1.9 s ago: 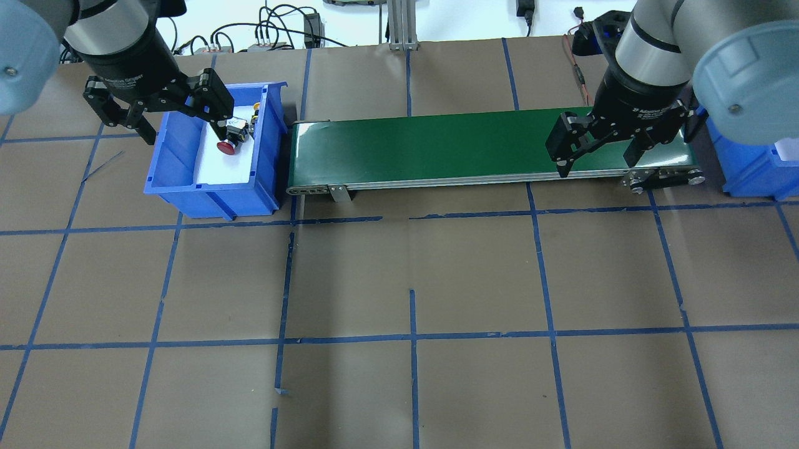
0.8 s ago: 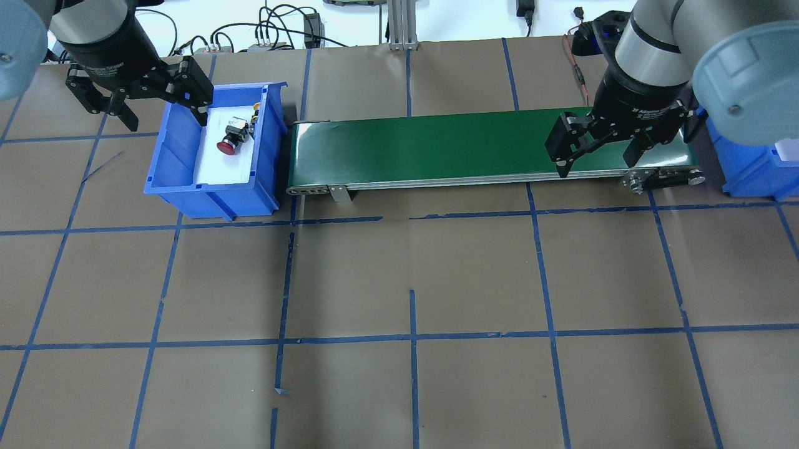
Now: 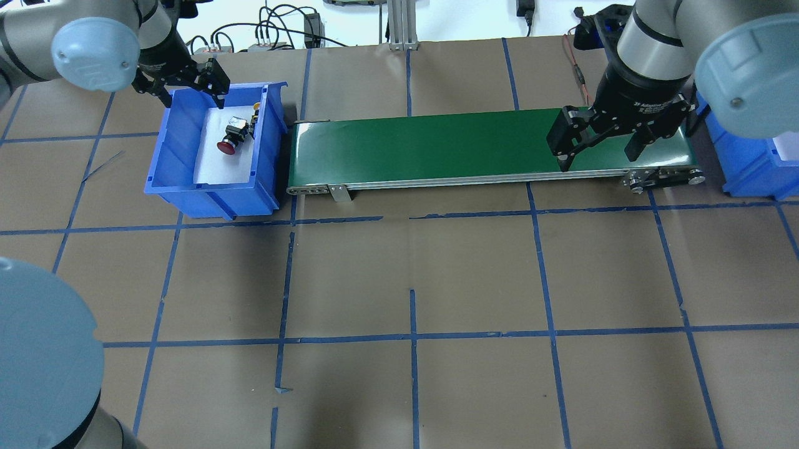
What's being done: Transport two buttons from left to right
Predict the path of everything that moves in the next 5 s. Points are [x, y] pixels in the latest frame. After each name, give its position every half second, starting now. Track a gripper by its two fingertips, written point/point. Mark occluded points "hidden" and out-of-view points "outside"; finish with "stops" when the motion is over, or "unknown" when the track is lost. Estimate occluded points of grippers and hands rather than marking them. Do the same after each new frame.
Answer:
robot's left gripper: [174, 104]/[221, 105] [189, 103]/[233, 108] [198, 113]/[239, 120] [202, 121]/[242, 128] [206, 128]/[245, 135] stops
robot's right gripper: [564, 167]/[626, 157] [567, 144]/[630, 134] stops

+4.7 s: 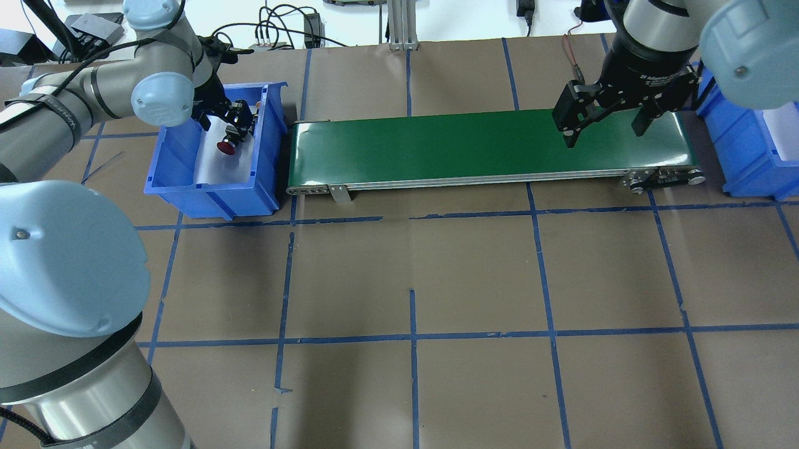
red push button: [232, 136] [232, 136] [232, 135] [220, 123] [200, 102] [203, 90] [250, 98] [293, 112] [316, 127] [339, 142] [355, 151]
robot's left gripper: [209, 127]/[244, 134] [212, 132]/[244, 138] [214, 134]/[244, 139] [215, 125]/[232, 128] [192, 102]/[211, 106] [190, 89]/[211, 93] [260, 103]/[281, 103] [318, 125]/[337, 125] [325, 129]/[346, 128] [286, 110]/[333, 109] [213, 80]/[259, 80]

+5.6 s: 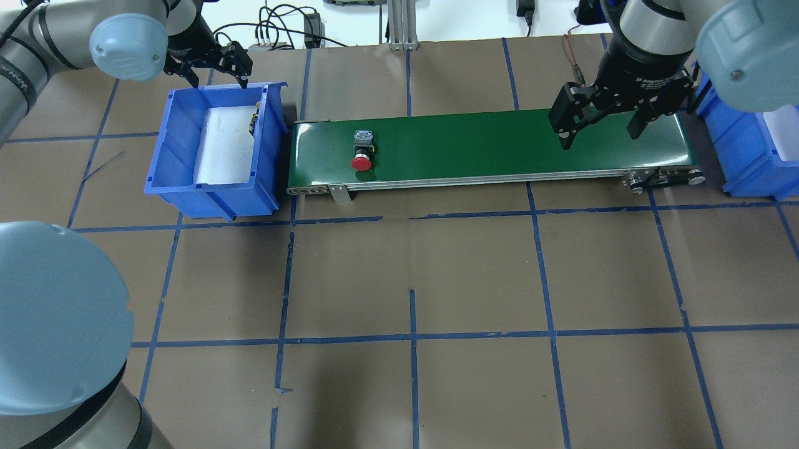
red push button: [362, 151] [369, 150] [374, 150] [381, 149] [387, 148] [393, 148] [399, 148] [405, 148] [412, 147] [419, 147] [427, 146]
robot's left gripper: [200, 85]/[244, 85] [187, 81]/[234, 83] [179, 75]/[227, 80] [180, 86]/[227, 75] [184, 90]/[226, 67] [184, 96]/[225, 71] [184, 100]/[215, 66] [200, 107]/[218, 69] [218, 111]/[230, 72] [227, 110]/[237, 72] [234, 115]/[243, 79]
robot's right gripper: [566, 145]/[628, 135] [564, 143]/[628, 137] [564, 144]/[627, 138] [563, 150]/[626, 144] [561, 154]/[624, 148] [563, 155]/[625, 149] [562, 156]/[624, 150] [562, 156]/[624, 150] [562, 156]/[624, 150] [562, 156]/[624, 150] [552, 149]/[611, 144]

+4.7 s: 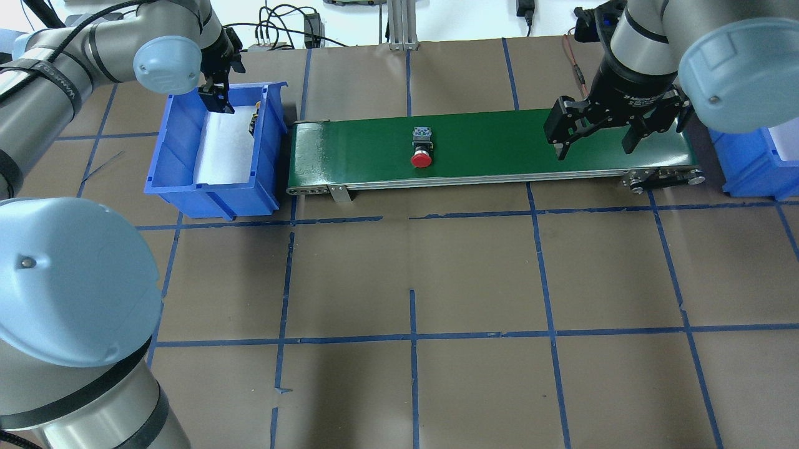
red push button: [422, 147] [429, 146] [436, 146] [443, 146] [450, 145] [457, 144] [474, 138] [529, 122] [652, 102] [756, 98] hidden
robot's left gripper: [230, 111]/[240, 74] [235, 118]/[245, 82] [235, 117]/[245, 82] [240, 119]/[249, 85] [246, 128]/[254, 95] [250, 129]/[257, 97] [252, 130]/[259, 98] [256, 133]/[263, 101] stops
robot's right gripper: [561, 155]/[622, 149] [545, 145]/[602, 140] [498, 133]/[548, 131] [445, 130]/[490, 127] [431, 125]/[475, 123] [438, 123]/[476, 121] [454, 126]/[473, 124] [505, 106]/[521, 103] [625, 82]/[642, 76] [746, 83]/[763, 74] outside

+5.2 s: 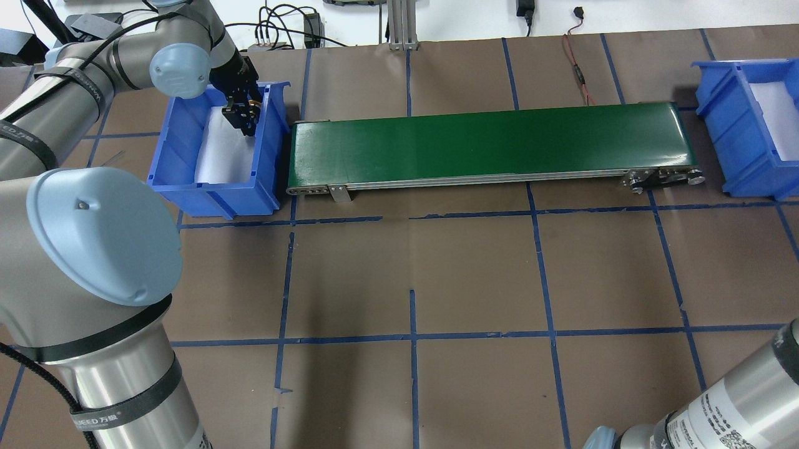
yellow push button: [251, 116] [249, 92] [246, 68] [258, 59] [309, 94] [345, 116] [358, 125] [366, 132] [372, 135] [379, 134] [387, 133]
robot's left gripper: [254, 129]/[259, 103] [243, 116]/[248, 88] [218, 79]/[223, 45] [268, 79]/[271, 43] [313, 113]/[316, 81] [349, 132]/[354, 101] [358, 140]/[363, 109] [355, 132]/[361, 94] [317, 103]/[324, 61] [232, 81]/[255, 41] [195, 70]/[233, 37]
robot's right gripper: outside [797, 115]/outside [793, 116]/outside [784, 119]/[798, 111] [776, 122]/[790, 115] [771, 124]/[785, 117] [770, 125]/[785, 117] [773, 122]/[789, 114] [791, 91]/outside [717, 61]/[737, 48] [604, 68]/[636, 56]

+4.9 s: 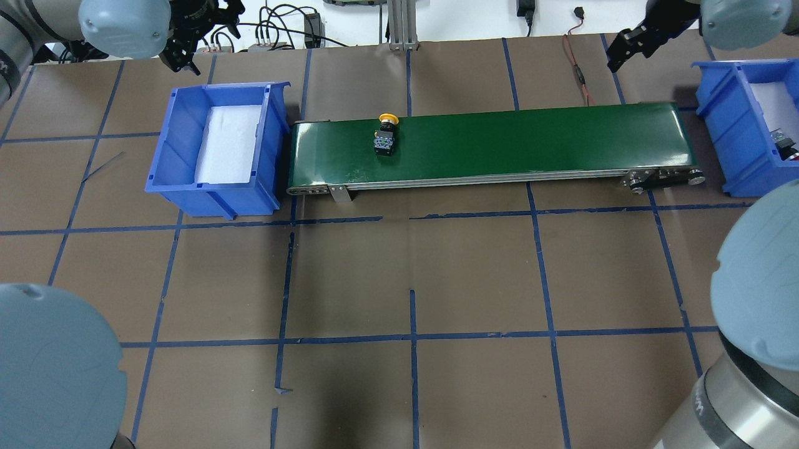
yellow push button: [386, 133] [391, 133] [396, 133] [404, 133] [410, 132] [417, 132] [423, 132] [429, 132] [433, 131] [444, 128] [469, 120]
robot's left gripper: [198, 71]/[234, 37] [177, 86]/[225, 56] [167, 127]/[224, 99] [161, 172]/[225, 147] [143, 275]/[219, 252] [159, 242]/[230, 220] [170, 202]/[235, 181] [157, 196]/[223, 185] [153, 186]/[217, 177] [157, 144]/[213, 137] [179, 127]/[228, 125]
robot's right gripper: [616, 66]/[648, 52] [552, 83]/[587, 77] [542, 94]/[581, 90] [503, 94]/[550, 90] [452, 107]/[498, 108] [422, 125]/[466, 127] [418, 137]/[461, 137] [416, 138]/[458, 138] [420, 141]/[457, 141] [434, 138]/[453, 137] [481, 120]/[499, 117]

